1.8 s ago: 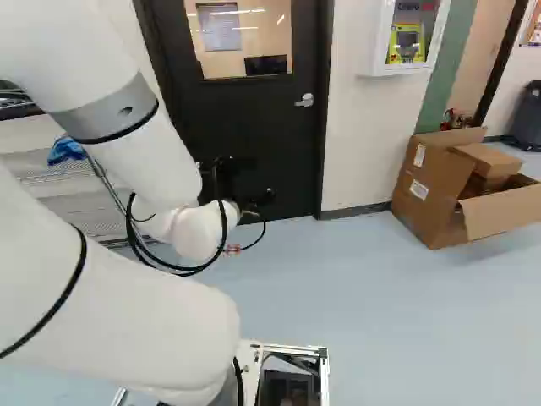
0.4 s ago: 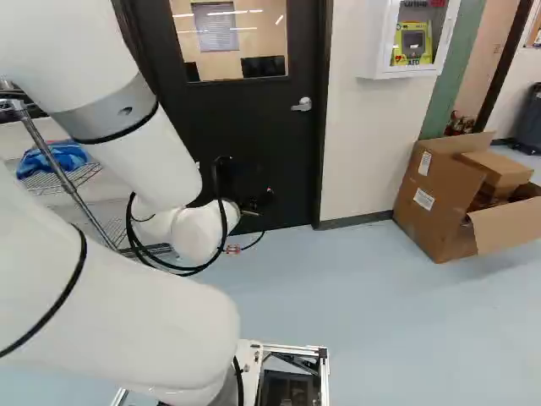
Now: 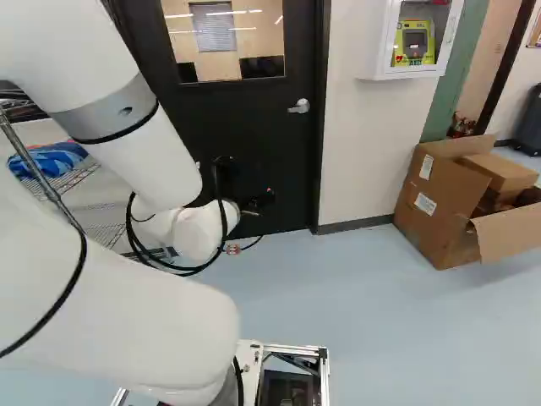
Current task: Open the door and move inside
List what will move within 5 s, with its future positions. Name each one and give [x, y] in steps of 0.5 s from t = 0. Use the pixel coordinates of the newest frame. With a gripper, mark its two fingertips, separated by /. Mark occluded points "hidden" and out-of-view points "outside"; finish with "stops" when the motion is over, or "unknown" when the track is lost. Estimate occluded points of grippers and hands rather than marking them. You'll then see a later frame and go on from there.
black door with window and silver handle: [234, 110] [227, 113] [224, 116] [227, 120] [222, 123] [213, 127] [206, 130] stops
black robot gripper: [232, 189]/[270, 190] [232, 189]/[270, 190] [232, 189]/[270, 190] [232, 189]/[270, 190] [232, 189]/[270, 190] [232, 189]/[270, 190] [232, 189]/[270, 190] [232, 188]/[270, 189] [233, 179]/[270, 180] [233, 166]/[270, 167] [233, 154]/[270, 155]

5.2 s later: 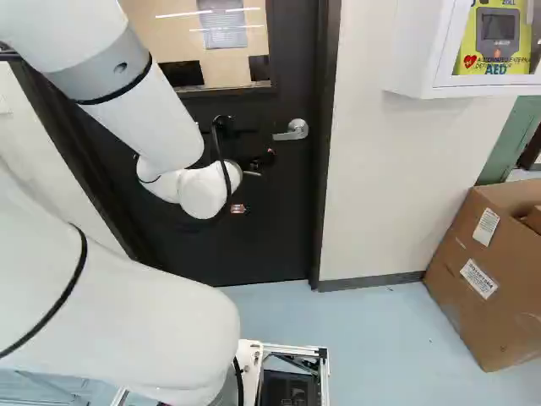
black robot gripper: [233, 150]/[270, 151] [234, 136]/[271, 137] [238, 126]/[273, 126] [240, 125]/[274, 126] [242, 132]/[275, 133] [242, 142]/[275, 143] [242, 148]/[275, 149] [243, 152]/[278, 153] [245, 147]/[280, 149] [245, 137]/[281, 139] [245, 129]/[282, 130]

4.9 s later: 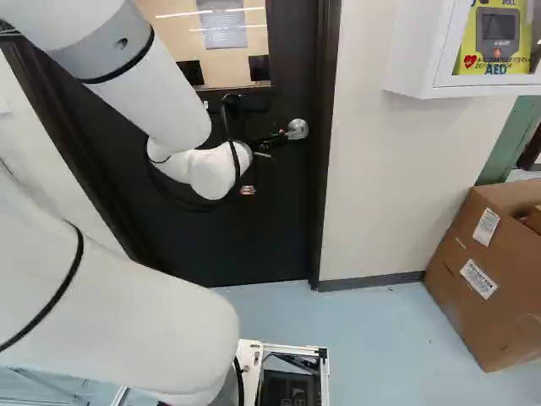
black robot gripper: [245, 129]/[282, 131] [247, 125]/[282, 127] [249, 123]/[283, 124] [251, 127]/[283, 129] [252, 135]/[284, 137] [253, 144]/[285, 146] [256, 150]/[286, 153] [260, 149]/[289, 155] [264, 149]/[292, 157] [262, 146]/[288, 154] [258, 143]/[283, 150]

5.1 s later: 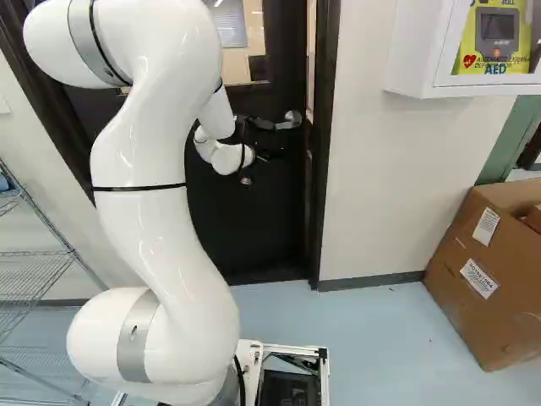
black door with window and silver handle: [200, 126] [199, 124] [198, 124] [197, 123] [196, 123] [195, 122] [191, 120] [185, 118] [182, 118] stops
black robot gripper: [257, 142]/[282, 150] [254, 140]/[278, 147] [247, 140]/[272, 146] [241, 141]/[266, 144] [233, 142]/[259, 143] [221, 143]/[246, 142] [217, 143]/[240, 142] [214, 144]/[237, 143] stops

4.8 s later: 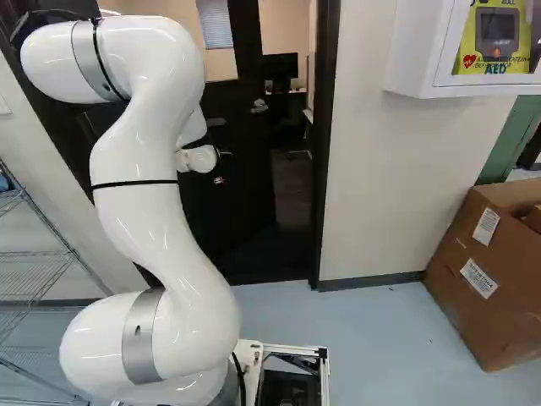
black door with window and silver handle: [181, 117] [181, 117] [181, 117] [181, 117] [181, 117] [181, 117] [181, 117] [181, 117] [181, 117] [189, 117] [208, 119]
black robot gripper: [212, 145]/[237, 145] [212, 148]/[238, 146] [212, 151]/[239, 150] [212, 155]/[241, 153] [213, 161]/[243, 159] [216, 168]/[249, 167] [219, 172]/[253, 170] [221, 174]/[257, 173] stops

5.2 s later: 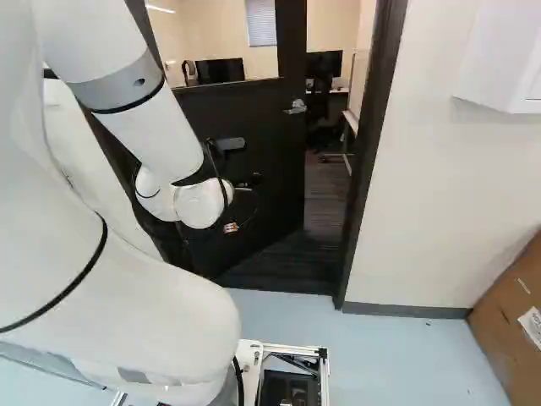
black door with window and silver handle: [219, 119] [248, 122] [249, 125] [249, 127] [249, 130] stops
black robot gripper: [221, 174]/[257, 173] [221, 174]/[257, 173] [221, 174]/[257, 173] [221, 174]/[257, 173] [221, 174]/[257, 173] [221, 174]/[257, 173] [222, 174]/[258, 173] [227, 172]/[261, 173] [234, 170]/[267, 174] [242, 168]/[273, 176] [243, 167]/[273, 175]

